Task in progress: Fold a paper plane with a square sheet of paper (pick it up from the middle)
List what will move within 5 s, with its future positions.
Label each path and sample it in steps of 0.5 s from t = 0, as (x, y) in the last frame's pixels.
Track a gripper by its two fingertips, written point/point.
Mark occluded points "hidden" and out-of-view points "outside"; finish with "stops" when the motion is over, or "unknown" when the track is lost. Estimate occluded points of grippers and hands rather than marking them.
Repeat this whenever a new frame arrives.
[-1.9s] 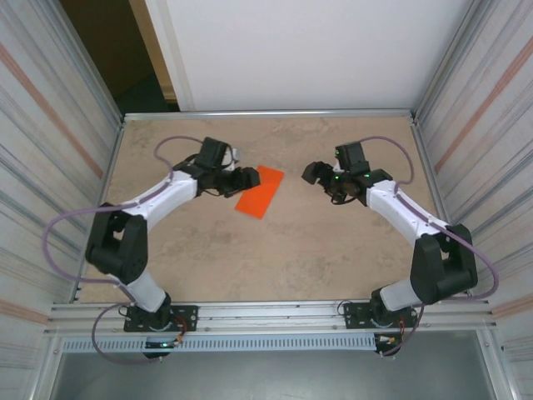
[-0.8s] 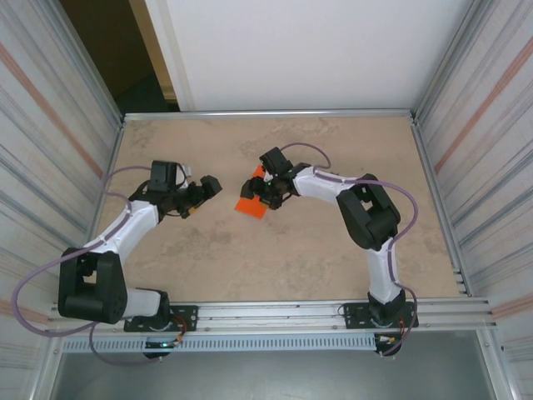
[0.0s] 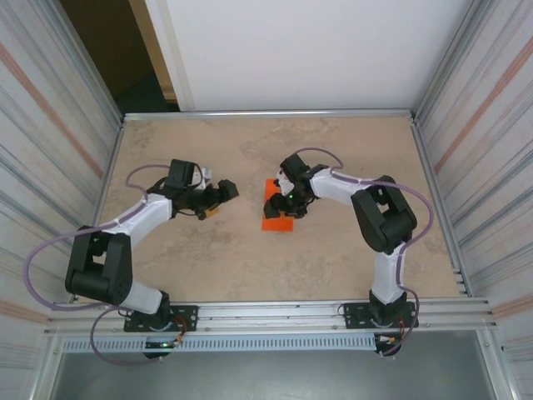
orange paper sheet: (279, 205) (280, 204) (279, 204) (278, 203) (278, 203) (278, 203) (278, 202) (271, 203) (267, 201) stops
robot's left gripper: (220, 208)/(238, 195) (252, 216)/(266, 207) (260, 218)/(269, 212) (260, 222)/(269, 217) (267, 219)/(273, 216) (269, 212)/(272, 210) (268, 211)/(268, 211) (262, 212)/(262, 212) (260, 209)/(260, 209) stops
robot's right gripper: (267, 217)/(282, 217) (278, 203)/(288, 207) (281, 205)/(289, 210) (280, 205)/(288, 210) (280, 205)/(288, 210) (280, 205)/(288, 210) (280, 196)/(295, 203) (276, 192)/(302, 190) (274, 204)/(300, 194) (269, 222)/(288, 207) (259, 231)/(274, 212)

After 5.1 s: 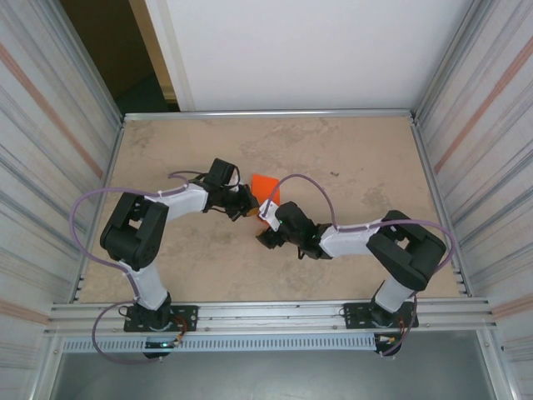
robot's left gripper: (260, 209)/(260, 209) (260, 208)/(260, 208) (260, 208)/(260, 208) (250, 207)/(258, 200) (253, 196)/(260, 190) (263, 202)/(266, 201) stops
robot's right gripper: (260, 231)/(274, 213) (264, 223)/(271, 213) (263, 219)/(270, 211) (265, 219)/(267, 218) (268, 227)/(268, 227) (271, 222)/(271, 222) (275, 217)/(275, 217) (279, 217)/(279, 217) stops

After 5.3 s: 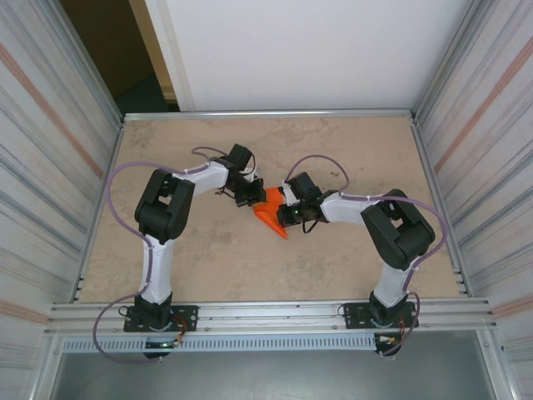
robot's left gripper: (266, 204)/(266, 204) (266, 204)/(266, 204) (266, 204)/(266, 204) (263, 196)/(266, 195) (266, 210)/(267, 210) (273, 216)/(273, 215) (272, 217)/(272, 217) (271, 219)/(271, 219) stops
robot's right gripper: (279, 218)/(279, 218) (279, 217)/(279, 217) (280, 217)/(280, 217) (280, 218)/(280, 218) (280, 219)/(280, 219) (280, 219)/(280, 219) (280, 219)/(280, 219) (280, 219)/(280, 219) (280, 219)/(280, 219) (276, 215)/(285, 214) (282, 199)/(291, 199)

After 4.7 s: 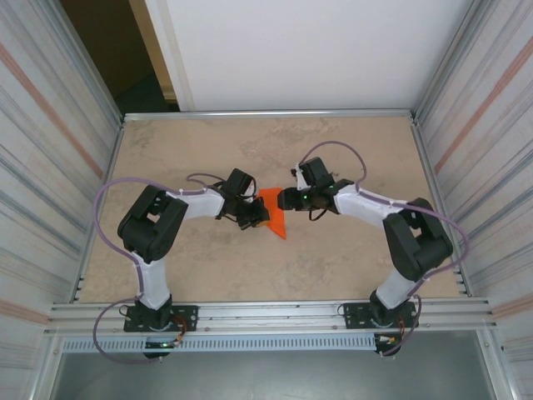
robot's right gripper: (280, 202)/(293, 202) (278, 210)/(281, 210) (272, 228)/(272, 228) (273, 230)/(273, 230) (275, 230)/(275, 230) (282, 240)/(282, 240) (287, 230)/(287, 230) (276, 224)/(276, 224) stops

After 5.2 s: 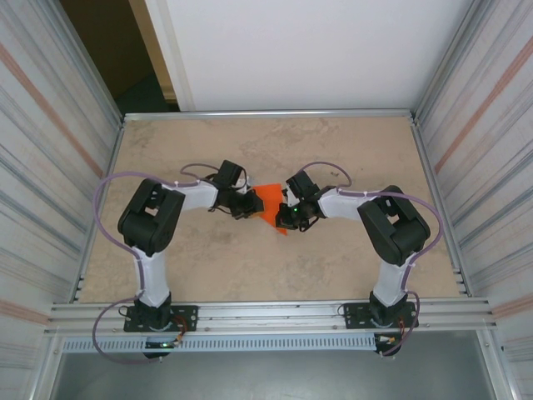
robot's left gripper: (262, 212)/(264, 211) (251, 199)/(253, 199) (272, 217)/(272, 217) (269, 218)/(269, 218) (263, 214)/(263, 213) (263, 214)/(263, 214) (263, 213)/(263, 213) (258, 196)/(262, 194) (248, 213)/(256, 206) (254, 213)/(259, 207) (253, 213)/(259, 207)
robot's right gripper: (278, 225)/(278, 225) (278, 225)/(278, 225) (278, 225)/(278, 225) (278, 225)/(278, 225) (277, 224)/(277, 224) (267, 220)/(267, 220) (281, 232)/(281, 232) (285, 213)/(288, 214) (276, 212)/(278, 213) stops

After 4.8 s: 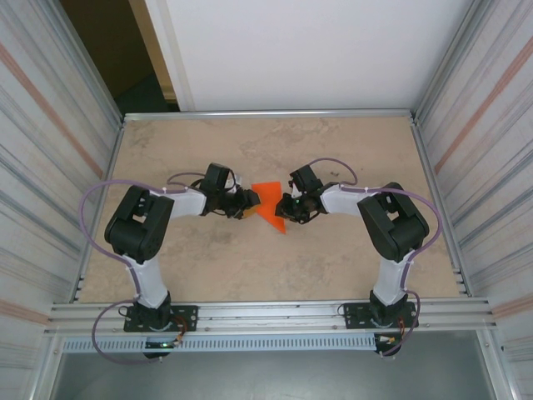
orange paper sheet: (269, 203) (270, 203) (270, 203) (270, 203) (270, 203) (270, 203) (270, 203) (270, 202) (263, 201) (259, 200) (259, 199)
robot's left gripper: (255, 210)/(261, 205) (256, 212)/(262, 207) (255, 212)/(262, 206) (257, 209)/(263, 204) (256, 211)/(262, 206) (256, 210)/(263, 205) (261, 206)/(265, 202) (262, 203)/(262, 203) (255, 196)/(255, 196) stops
robot's right gripper: (277, 214)/(281, 215) (278, 214)/(281, 215) (278, 214)/(281, 215) (278, 214)/(281, 216) (277, 215)/(280, 216) (277, 215)/(280, 216) (278, 215)/(280, 215) (277, 213)/(282, 214) (268, 212)/(280, 209) stops

